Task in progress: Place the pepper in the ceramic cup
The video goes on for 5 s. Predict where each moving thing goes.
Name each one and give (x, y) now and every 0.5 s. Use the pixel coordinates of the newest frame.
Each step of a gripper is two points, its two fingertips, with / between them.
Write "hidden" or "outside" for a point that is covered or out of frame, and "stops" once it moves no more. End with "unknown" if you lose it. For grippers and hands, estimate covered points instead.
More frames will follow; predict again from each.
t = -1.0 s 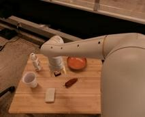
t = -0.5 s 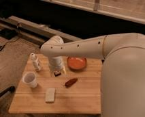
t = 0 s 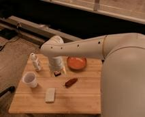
robot's right gripper: (52, 77)/(66, 76) (52, 77)/(66, 76) (52, 77)/(66, 76) (51, 77)/(66, 76) (56, 77)/(69, 76) (66, 78)/(78, 78) (67, 79)/(79, 81) (68, 80)/(79, 82) (68, 81)/(79, 84) (68, 82)/(79, 84) (72, 83)/(75, 84)

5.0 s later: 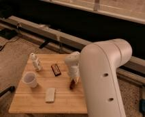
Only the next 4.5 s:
dark red pepper: (73, 84) (70, 82) (57, 74) (46, 75) (36, 75) (27, 75) (28, 73) (28, 73) (28, 75) (29, 80)
robot's right gripper: (72, 83)/(75, 84) (72, 82)/(73, 82) (59, 74)/(60, 73) (43, 73)/(44, 73) (29, 74)/(30, 73) (25, 74)/(26, 73) (23, 74)/(30, 71) (19, 74)/(33, 68) (18, 73)/(33, 67) (21, 72)/(36, 67)

